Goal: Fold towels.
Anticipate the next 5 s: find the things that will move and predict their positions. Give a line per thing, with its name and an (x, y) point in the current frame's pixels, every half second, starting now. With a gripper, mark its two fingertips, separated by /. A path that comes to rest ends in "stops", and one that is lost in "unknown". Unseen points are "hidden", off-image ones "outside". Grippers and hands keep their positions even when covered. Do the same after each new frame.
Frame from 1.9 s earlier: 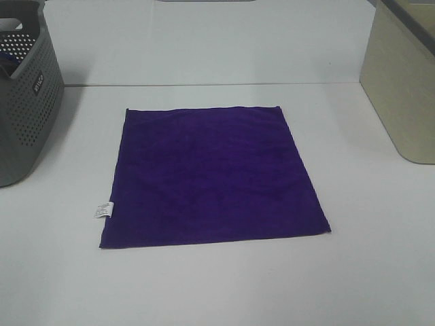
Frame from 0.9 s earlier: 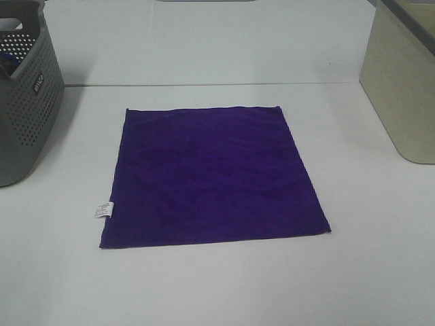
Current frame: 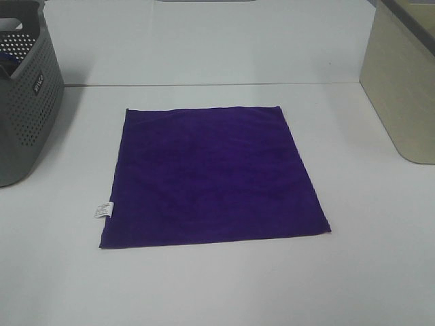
left gripper: outside outside outside outside outside (16, 151)/(0, 167) (98, 178)/(45, 193) (122, 202)/(65, 221) (122, 204)/(67, 219) (126, 202)/(74, 217) (138, 212)/(107, 219)
right gripper: outside outside outside outside outside (364, 169)/(434, 175) (319, 175)/(372, 189) (323, 177)/(371, 195) (312, 188)/(356, 209) (305, 190)/(345, 212) (294, 201)/(321, 213)

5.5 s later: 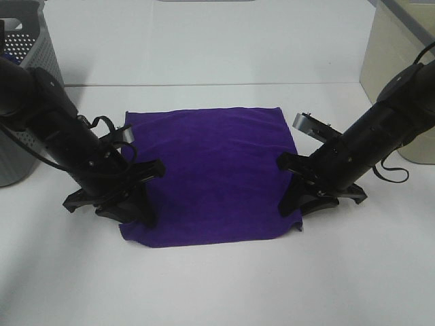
purple towel: (211, 177) (210, 184) (209, 173) (211, 150) (212, 135) (210, 134) (209, 137) (209, 140) stops
left gripper: (152, 223)/(143, 221) (144, 237)/(137, 235) (136, 209)/(130, 207) (139, 153)/(134, 152) (147, 116)/(142, 116) (148, 112)/(136, 113) (146, 118)/(122, 120) (145, 124)/(108, 127) (133, 129)/(94, 138) (136, 129)/(100, 143) (147, 126)/(115, 144)
right gripper: (282, 213)/(296, 213) (286, 221)/(298, 219) (288, 198)/(299, 196) (287, 145)/(296, 144) (279, 111)/(287, 110) (274, 112)/(287, 111) (275, 115)/(299, 116) (276, 118)/(312, 121) (282, 117)/(325, 122) (285, 116)/(329, 123) (285, 116)/(329, 123)

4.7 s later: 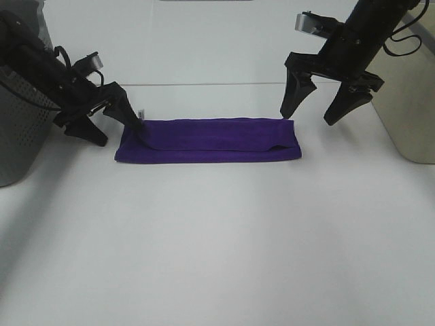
purple towel: (209, 141) (209, 141) (213, 142) (203, 145) (217, 143) (231, 141) (241, 140) stops
left gripper: (139, 128)/(105, 143) (152, 126)/(122, 144) (165, 140)/(144, 141) (146, 145)/(139, 143) (200, 131)/(183, 132) (255, 117)/(227, 121) (279, 95)/(241, 101) (217, 52)/(173, 53) (156, 9)/(105, 5) outside outside
right gripper: (285, 116)/(329, 123) (285, 116)/(329, 123) (285, 116)/(329, 123) (286, 111)/(331, 119) (297, 81)/(345, 89) (308, 50)/(359, 59) (316, 28)/(369, 37) outside outside outside outside

